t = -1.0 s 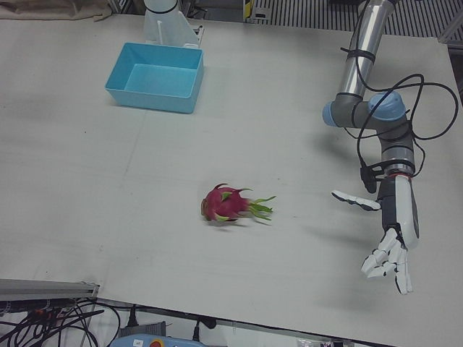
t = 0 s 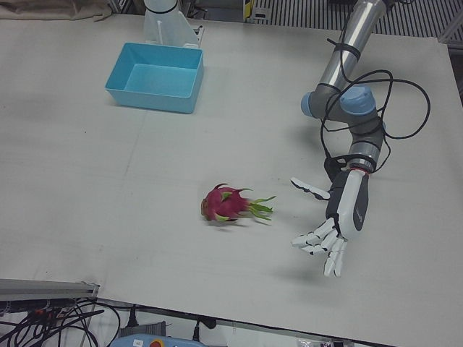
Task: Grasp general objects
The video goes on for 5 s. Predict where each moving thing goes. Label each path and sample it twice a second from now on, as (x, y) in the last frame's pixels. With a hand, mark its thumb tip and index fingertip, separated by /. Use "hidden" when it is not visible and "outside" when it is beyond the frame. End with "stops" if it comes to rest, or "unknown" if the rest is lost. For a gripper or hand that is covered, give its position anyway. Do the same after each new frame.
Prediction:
pink dragon fruit: (229, 205) (229, 205) (229, 205) (229, 205) (229, 204) (228, 202) (227, 200) (221, 193) (206, 181) (170, 157) (151, 127)
five-fingered robot hand: (292, 180)/(292, 244) (281, 174)/(277, 231) (271, 168)/(262, 219) (254, 170)/(240, 218) (236, 175)/(218, 222) (230, 178)/(213, 222) (224, 181)/(207, 222) (216, 175)/(205, 213) (201, 162)/(192, 198) (170, 138)/(154, 172) (159, 112)/(134, 141)

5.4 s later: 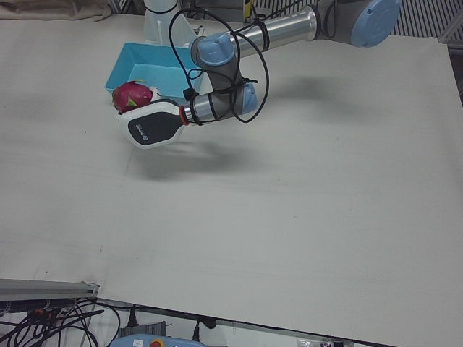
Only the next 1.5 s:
pink dragon fruit: (136, 100) (138, 77) (139, 60) (137, 52)
five-fingered robot hand: (150, 89)/(119, 114) (153, 67)/(120, 88) (155, 50)/(117, 71) (156, 39)/(106, 69)

